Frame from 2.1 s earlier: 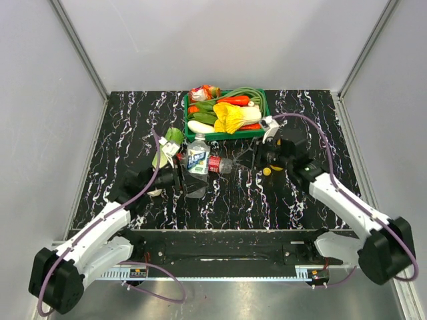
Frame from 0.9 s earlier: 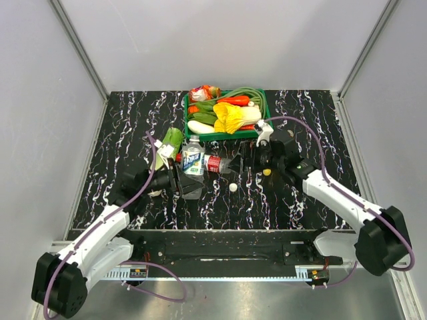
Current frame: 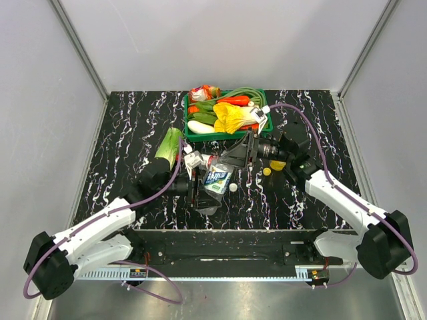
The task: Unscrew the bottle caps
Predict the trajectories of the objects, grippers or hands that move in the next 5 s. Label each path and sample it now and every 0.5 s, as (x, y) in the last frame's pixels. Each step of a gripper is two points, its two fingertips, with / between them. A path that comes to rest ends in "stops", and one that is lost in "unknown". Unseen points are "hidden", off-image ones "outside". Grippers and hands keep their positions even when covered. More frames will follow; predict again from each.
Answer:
clear bottle with blue-green label: (216, 184) (216, 185) (225, 183) (242, 178) (260, 176) (266, 176) stops
robot's left gripper: (218, 194)/(222, 202) (219, 193)/(222, 202) (214, 188)/(221, 201) (193, 173)/(209, 182) (193, 175)/(210, 182) (194, 176)/(210, 183) (195, 179)/(211, 185) (195, 180)/(211, 186) (175, 179)/(192, 176) (162, 166)/(178, 161) (163, 167)/(180, 163)
robot's right gripper: (218, 159)/(221, 154) (220, 156)/(221, 154) (222, 162)/(224, 160) (245, 156)/(250, 154) (265, 156)/(271, 155) (269, 158)/(275, 157) (266, 159)/(280, 158) (257, 154)/(281, 149) (222, 151)/(242, 139) (202, 160)/(218, 147) (208, 177)/(216, 169)

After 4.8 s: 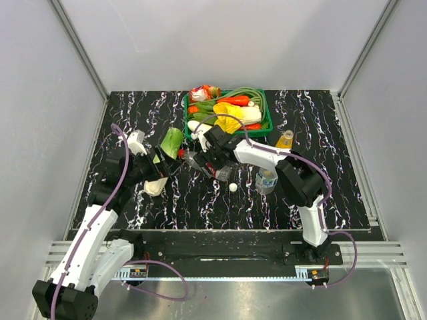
clear bottle with red label: (207, 166) (206, 168) (197, 142) (199, 147) (202, 150) (195, 154) (193, 170) (200, 189) (207, 191) (211, 187) (207, 180)
red bottle cap: (181, 153) (184, 148) (178, 107) (182, 110) (185, 112) (182, 116) (181, 125) hidden hidden hidden hidden
robot's left gripper: (163, 167)/(180, 163) (163, 166)/(179, 163) (175, 158)/(187, 161) (191, 146)/(195, 154) (210, 141)/(212, 148) (206, 135)/(210, 141) (201, 171)/(206, 179) (212, 188)/(215, 197) (206, 180)/(213, 197) (215, 190)/(218, 206) (214, 193)/(216, 202)
robot's right gripper: (206, 175)/(218, 163) (207, 177)/(214, 171) (196, 156)/(202, 151) (199, 166)/(202, 162) (200, 167)/(203, 162) (204, 168)/(212, 156) (205, 160)/(214, 146) (198, 159)/(200, 155) (205, 157)/(207, 153) (217, 150)/(219, 146) (217, 151)/(224, 144)

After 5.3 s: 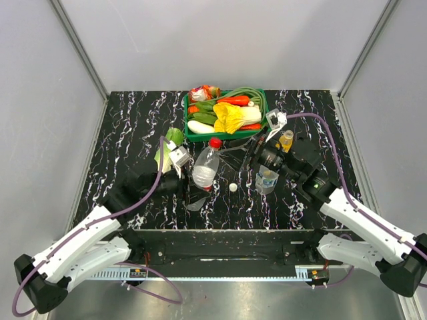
clear bottle with red label: (204, 176) (188, 173) (190, 174) (191, 174) (192, 174) (193, 174) (195, 176) (201, 182) (208, 188) (209, 189) (208, 182)
red bottle cap: (215, 143) (198, 140) hidden hidden hidden hidden (209, 146) (215, 150) (222, 155) (225, 154) (224, 148)
robot's left gripper: (204, 185)/(210, 192) (185, 181)/(195, 187) (185, 181)/(195, 187) (185, 181)/(195, 187) (185, 180)/(196, 187) (185, 180)/(196, 187) (187, 181)/(198, 187) (198, 183)/(207, 190) (214, 194)/(215, 203) (217, 202)/(215, 210) (216, 194)/(216, 203)
robot's right gripper: (217, 151)/(230, 142) (211, 147)/(226, 142) (198, 144)/(211, 141) (197, 141)/(204, 140) (201, 137)/(205, 137) (201, 139)/(206, 139) (203, 139)/(206, 139) (210, 142)/(213, 140) (216, 150)/(216, 145) (220, 157)/(219, 149) (224, 155)/(227, 137)

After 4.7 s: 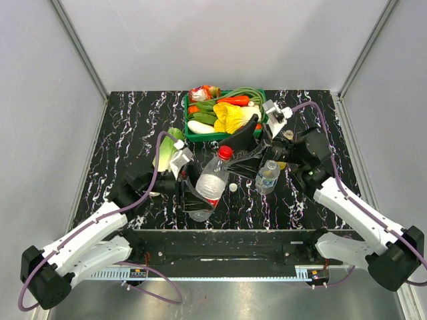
clear bottle with red label: (209, 187) (207, 179) (203, 172) (203, 170) (205, 171) (206, 171) (206, 172) (208, 176) (211, 182) (213, 184) (208, 181)
red bottle cap: (225, 153) (223, 144) hidden hidden hidden hidden hidden hidden hidden (230, 149) (226, 148)
robot's left gripper: (218, 197)/(216, 206) (212, 188)/(215, 196) (200, 179)/(209, 186) (192, 175)/(203, 182) (193, 176)/(203, 183) (193, 176)/(204, 183) (195, 177)/(205, 184) (202, 182)/(210, 189) (215, 191)/(218, 198) (217, 193)/(219, 200) (208, 189)/(213, 195)
robot's right gripper: (222, 165)/(219, 144) (226, 145)/(234, 131) (218, 136)/(231, 133) (215, 138)/(227, 137) (214, 140)/(222, 140) (216, 139)/(220, 139) (217, 139)/(221, 139) (218, 142)/(222, 141) (222, 147)/(224, 143) (223, 152)/(229, 139) (228, 144)/(239, 135)

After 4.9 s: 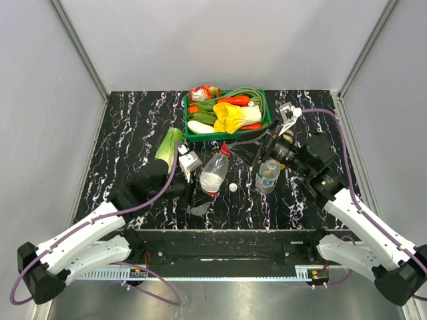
clear bottle with red label: (209, 181) (204, 176) (203, 173) (205, 175) (206, 174) (208, 178) (212, 186) (209, 181) (200, 170) (190, 165) (181, 161)
red bottle cap: (226, 149) (222, 144) (219, 141) hidden hidden (224, 143) (229, 146) (236, 146) (240, 143) hidden hidden
robot's left gripper: (210, 191)/(214, 197) (198, 180)/(206, 186) (192, 177)/(201, 182) (193, 178)/(201, 183) (196, 179)/(204, 184) (209, 184)/(215, 190) (219, 198)/(220, 204) (220, 198)/(220, 205) (206, 177)/(208, 182) (188, 166)/(191, 169) (190, 170)/(193, 172)
robot's right gripper: (228, 144)/(238, 135) (223, 141)/(236, 137) (217, 143)/(228, 142) (216, 142)/(221, 142) (218, 142)/(221, 142) (221, 143)/(224, 141) (224, 148)/(226, 143) (236, 149)/(238, 144) (235, 145)/(238, 142) (221, 150)/(226, 149) (223, 160)/(228, 159)

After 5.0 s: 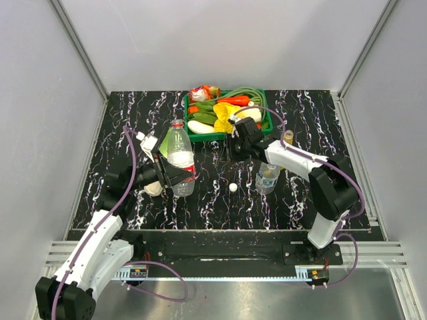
clear bottle with red label: (181, 161) (181, 162) (181, 162) (184, 164) (192, 170) (199, 176) (208, 181) (217, 178) (219, 171) (214, 167) (212, 166)
red bottle cap: hidden (214, 162) (211, 155) (216, 152) (223, 152) (229, 152) (234, 153) hidden hidden hidden hidden
robot's left gripper: (190, 170)/(193, 172) (190, 170)/(192, 173) (190, 171)/(193, 174) (195, 174)/(197, 177) (208, 187)/(209, 190) (209, 187)/(211, 191) (207, 181)/(213, 192) (195, 170)/(207, 181) (183, 170)/(199, 177) (178, 171)/(195, 176) (171, 170)/(190, 174)
robot's right gripper: (223, 160)/(228, 159) (217, 155)/(235, 154) (217, 144)/(235, 142) (209, 140)/(219, 133) (202, 141)/(208, 138) (203, 140)/(204, 139) (206, 146)/(208, 144) (217, 145)/(221, 143) (218, 144)/(223, 141) (208, 148)/(214, 143) (205, 149)/(210, 144)

